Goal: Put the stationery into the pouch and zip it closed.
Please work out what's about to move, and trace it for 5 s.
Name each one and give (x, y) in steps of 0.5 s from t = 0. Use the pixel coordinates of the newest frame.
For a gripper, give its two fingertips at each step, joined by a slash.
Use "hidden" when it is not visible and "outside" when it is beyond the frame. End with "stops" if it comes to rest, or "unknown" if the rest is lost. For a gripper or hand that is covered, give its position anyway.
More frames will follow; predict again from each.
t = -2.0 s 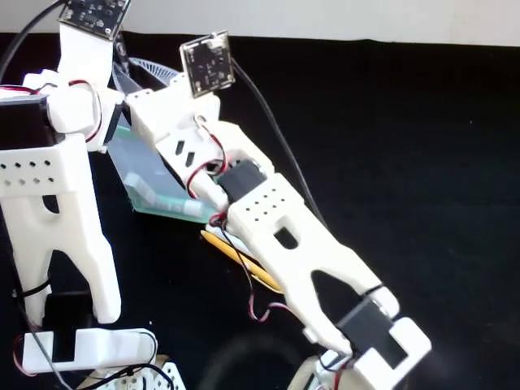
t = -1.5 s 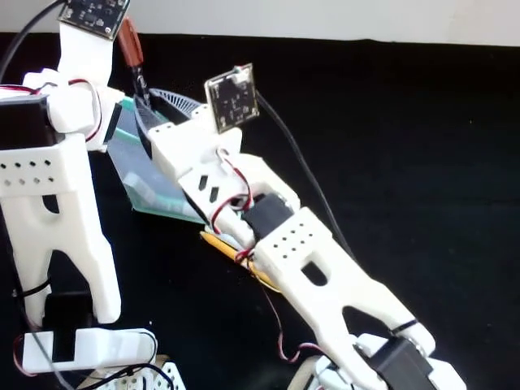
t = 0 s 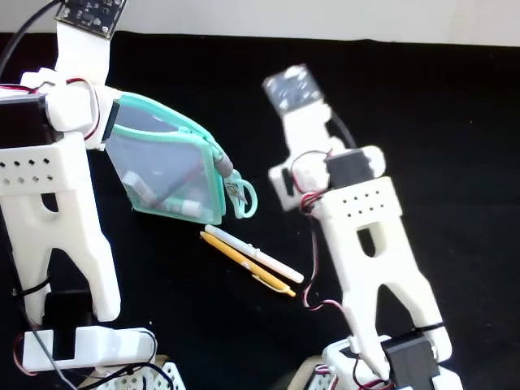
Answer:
translucent teal zipper pouch: (164, 158) (144, 155) (137, 155) (135, 156) (135, 156) (140, 155) (161, 155) (168, 155) stops
red and black pen: (177, 186) (161, 183) (154, 184) (152, 184) (152, 184) (157, 184) (174, 185) (179, 185) stops
white pen: (254, 253) (254, 253) (255, 253) (258, 250) (261, 244) (284, 166) (290, 52) (196, 49) (159, 50) (160, 90) (167, 142)
small white eraser: (140, 188) (130, 186) (126, 187) (125, 188) (124, 188) (127, 187) (137, 186) stops
left gripper: (97, 123)/(104, 124) (65, 121)/(72, 122) (50, 122)/(56, 124) (46, 123)/(53, 124) (45, 123)/(52, 124) (56, 122)/(62, 123) (92, 119)/(99, 121) (103, 119)/(110, 120) stops
right gripper: (285, 177)/(318, 164) (280, 248)/(305, 232) (264, 267)/(282, 251) (262, 259)/(272, 250) (262, 252)/(271, 245) (282, 181)/(293, 176) (281, 50)/(299, 50) (184, 45)/(205, 44) (148, 51)/(168, 49) (144, 67)/(173, 59) (142, 86)/(184, 71)

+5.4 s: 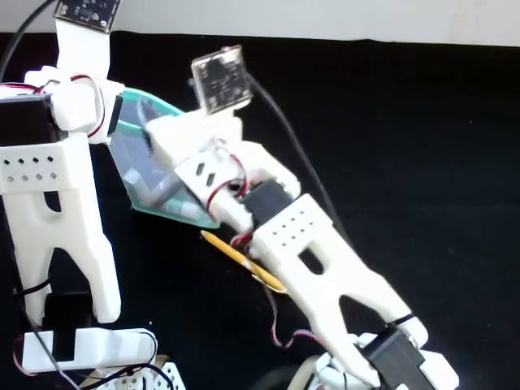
translucent teal zipper pouch: (166, 157) (165, 157) (157, 154) (150, 152) (147, 152) (147, 152) (154, 152) (167, 153) (172, 153) stops
red and black pen: (178, 187) (177, 187) (172, 184) (167, 181) (165, 180) (165, 180) (170, 180) (180, 180) stops
white pen: (171, 180) (171, 178) (166, 175) (160, 173) (158, 172) (158, 172) (163, 173) (172, 174) stops
yellow pen: (248, 264) (248, 264) (248, 264) (248, 264) hidden (256, 251) (262, 203) (275, 114) (245, 38) (174, 28) (147, 43)
left gripper: (100, 118)/(106, 119) (99, 118)/(106, 119) (86, 116)/(92, 117) (73, 115)/(80, 116) (68, 115)/(75, 116) (68, 115)/(75, 116) (80, 114)/(86, 116) (101, 113)/(107, 115) (111, 114)/(117, 115) stops
right gripper: (141, 100)/(192, 80) (284, 69)/(341, 73) (269, 201)/(307, 188) (253, 273)/(276, 251) (246, 272)/(258, 258) (247, 259)/(254, 252) (258, 201)/(268, 194) (271, 102)/(284, 97) (245, 17)/(261, 14) (170, 15)/(182, 12) (141, 36)/(153, 31)

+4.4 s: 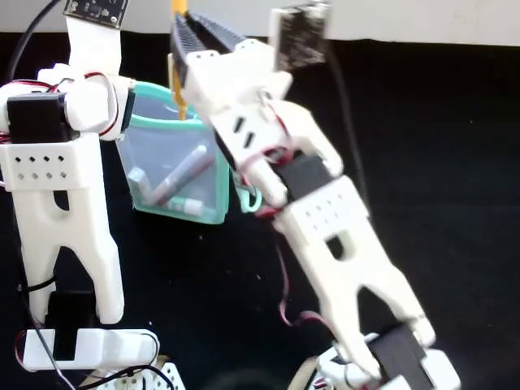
translucent teal zipper pouch: (172, 153) (172, 153) (172, 153) (171, 154) (177, 153) (192, 152) (189, 152) (194, 153) (197, 153) (193, 153) (192, 153)
red and black pen: (184, 180) (184, 180) (184, 181) (184, 181) (187, 181) (195, 181) stops
white pen: (176, 174) (176, 174) (176, 174) (175, 175) (179, 175) (188, 173) stops
yellow pen: (179, 28) (147, 37) (146, 86) (150, 136) (157, 136) (174, 139) (177, 142) (184, 147) (187, 147) (182, 146) (181, 146)
small white eraser: (141, 185) (141, 185) (141, 185) (141, 185) (143, 184) (149, 178) stops
left gripper: (112, 114)/(119, 115) (112, 114)/(119, 115) (111, 114)/(118, 116) (108, 115)/(115, 116) (117, 115)/(123, 116) (137, 111)/(144, 114) (133, 109)/(140, 111) (144, 113)/(150, 116) (148, 114)/(154, 116) (141, 113)/(148, 115) (140, 113)/(146, 115)
right gripper: (175, 15)/(188, 11) (141, 29)/(154, 24) (143, 75)/(154, 69) (164, 89)/(183, 83) (217, 54)/(270, 45) (284, 74)/(337, 74) (285, 104)/(335, 101) (294, 144)/(342, 138) (300, 191)/(342, 182) (282, 203)/(320, 190) (267, 210)/(303, 196)

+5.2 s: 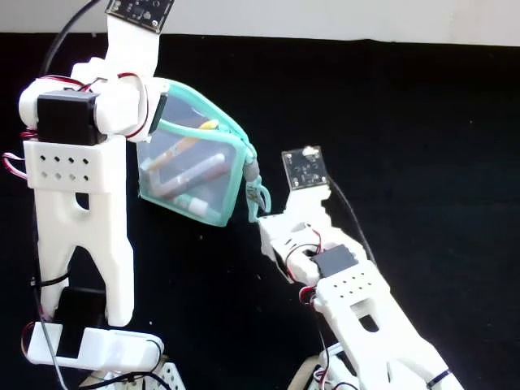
translucent teal zipper pouch: (192, 153) (192, 153) (192, 153) (192, 153) (192, 153) (192, 153) (192, 153) (192, 153) (192, 153) (195, 154) (213, 164)
red and black pen: (195, 182) (195, 182) (195, 182) (195, 182) (195, 182) (195, 182) (195, 182) (195, 182) (195, 182) (198, 183) (213, 192)
white pen: (189, 175) (189, 175) (189, 175) (189, 175) (189, 175) (189, 175) (189, 175) (189, 175) (189, 175) (192, 176) (208, 185)
yellow pen: (181, 146) (181, 146) (181, 146) (181, 146) (181, 146) (181, 146) (181, 146) (181, 146) (181, 146) (185, 148) (204, 158)
green and white glue stick: (186, 202) (186, 202) (186, 202) (186, 202) (186, 202) (186, 202) (186, 202) (186, 202) (186, 202) (188, 202) (203, 211)
small white eraser: (150, 176) (150, 176) (150, 176) (150, 176) (150, 176) (150, 176) (150, 176) (150, 176) (150, 176) (153, 175) (171, 181)
left gripper: (140, 113)/(146, 115) (140, 113)/(146, 115) (140, 113)/(146, 115) (140, 113)/(146, 115) (140, 113)/(146, 115) (140, 113)/(146, 115) (140, 113)/(146, 115) (140, 113)/(146, 115) (140, 113)/(146, 115) (147, 114)/(153, 117) (170, 119)/(177, 122)
right gripper: (260, 216)/(294, 200) (247, 198)/(277, 183) (246, 183)/(272, 170) (253, 195)/(278, 179) (277, 205)/(307, 194) (263, 205)/(291, 193) (241, 203)/(265, 188) (257, 197)/(274, 185) (291, 156)/(305, 148) (318, 78)/(333, 72) (309, 41)/(324, 33)

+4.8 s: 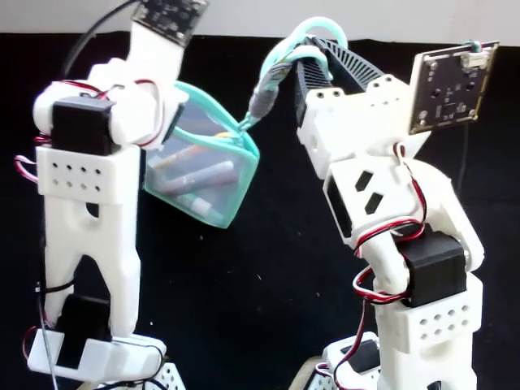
translucent teal zipper pouch: (201, 156) (231, 176) (261, 197) (268, 209) (280, 206) (289, 197) (288, 197) (292, 194) (305, 188) (308, 179) (310, 172)
red and black pen: (201, 184) (231, 204) (260, 223) (266, 237) (277, 234) (286, 227) hidden hidden hidden hidden hidden
white pen: (196, 177) (226, 196) (257, 214) (264, 228) (275, 225) (284, 217) hidden hidden hidden hidden hidden
yellow pen: (191, 151) (225, 169) (258, 186) (263, 198) hidden hidden hidden (304, 175) (313, 173) (317, 161) (325, 150)
green and white glue stick: (190, 202) (221, 226) (253, 251) (267, 267) hidden hidden hidden hidden hidden hidden hidden
small white eraser: (156, 174) (193, 192) (229, 210) (243, 222) hidden hidden hidden hidden hidden hidden hidden
left gripper: (157, 116)/(163, 119) (191, 123)/(197, 127) (225, 130)/(232, 135) (229, 121)/(261, 145) (204, 104)/(247, 140) (192, 116)/(231, 157) (227, 177)/(250, 223) (263, 222)/(272, 273) (297, 242)/(296, 297) (291, 227)/(298, 281) (275, 191)/(284, 236)
right gripper: (301, 44)/(315, 37) (321, 36)/(336, 27) (340, 28)/(357, 18) (343, 28)/(358, 18) (346, 27)/(360, 16) (350, 24)/(364, 13) (357, 21)/(370, 11) (367, 20)/(379, 9) (383, 20)/(395, 11) (375, 24)/(388, 16) (398, 24)/(417, 14)

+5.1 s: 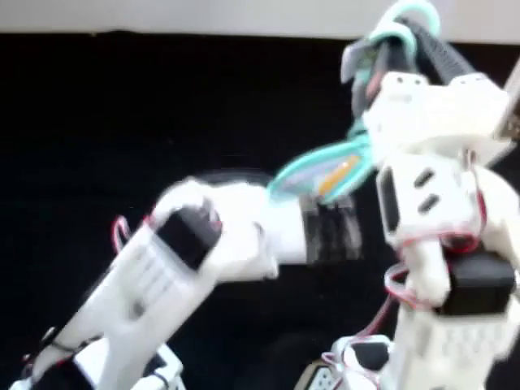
translucent teal zipper pouch: (318, 180) (325, 179) (326, 177) (330, 183) (332, 190) (322, 197) (303, 203) (290, 198) (285, 197) (286, 200) (286, 202)
red and black pen: hidden hidden (338, 201) (336, 210) (334, 220) (323, 222) (301, 219) hidden hidden hidden hidden
white pen: hidden hidden (335, 193) (333, 202) (331, 211) (321, 215) (301, 213) hidden hidden hidden hidden
yellow pen: (335, 179) hidden (333, 179) (335, 184) (335, 190) (330, 192) hidden hidden hidden hidden hidden
green and white glue stick: hidden hidden (329, 217) (325, 230) (318, 245) (310, 249) hidden hidden hidden hidden hidden
left gripper: (288, 195)/(295, 244) (288, 183)/(298, 230) (273, 163)/(297, 202) (264, 152)/(297, 184) (260, 146)/(298, 173) (268, 149)/(303, 173) (269, 149)/(303, 173) (246, 136)/(283, 157) (206, 119)/(245, 132) (223, 145)/(267, 169) (241, 171)/(288, 206)
right gripper: (391, 28)/(405, 17) (389, 26)/(402, 17) (390, 25)/(403, 16) (393, 29)/(407, 20) (390, 36)/(404, 27) (359, 44)/(373, 35) (334, 46)/(348, 38) (318, 46)/(331, 37) (323, 54)/(336, 45) (324, 60)/(337, 50) (326, 66)/(338, 56)

